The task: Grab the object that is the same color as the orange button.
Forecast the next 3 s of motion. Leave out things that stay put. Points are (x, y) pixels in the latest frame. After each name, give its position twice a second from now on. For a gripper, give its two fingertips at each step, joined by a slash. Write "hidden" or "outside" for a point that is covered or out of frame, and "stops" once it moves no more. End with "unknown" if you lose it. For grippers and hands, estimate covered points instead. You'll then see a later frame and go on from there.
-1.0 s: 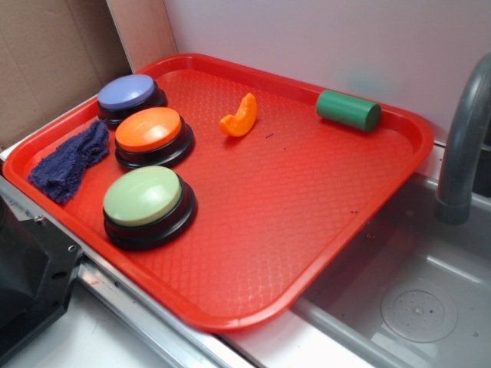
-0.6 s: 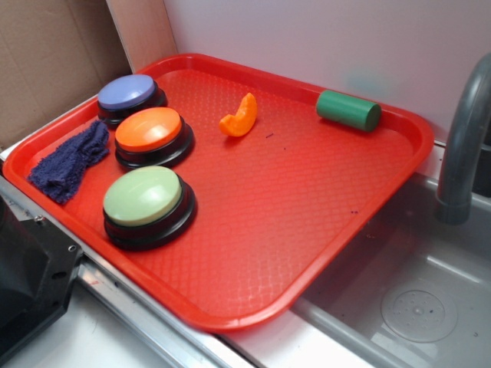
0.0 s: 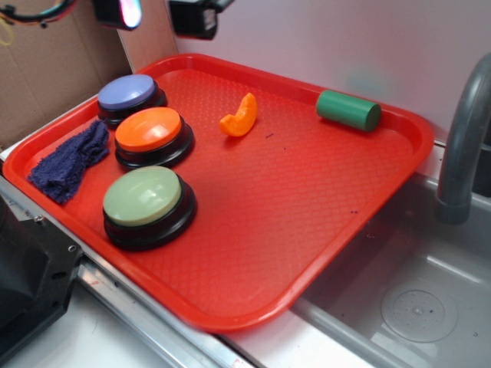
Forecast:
orange toy fruit slice: (240, 117) (240, 117) (240, 117) (240, 117) (236, 107) (219, 46) (206, 9)
robot's right gripper: (129, 36)/(189, 41) (148, 38)/(207, 41) (194, 85)/(245, 89) (217, 129)/(263, 137) (228, 139)/(254, 143) (205, 72)/(234, 75) (192, 13)/(224, 19)

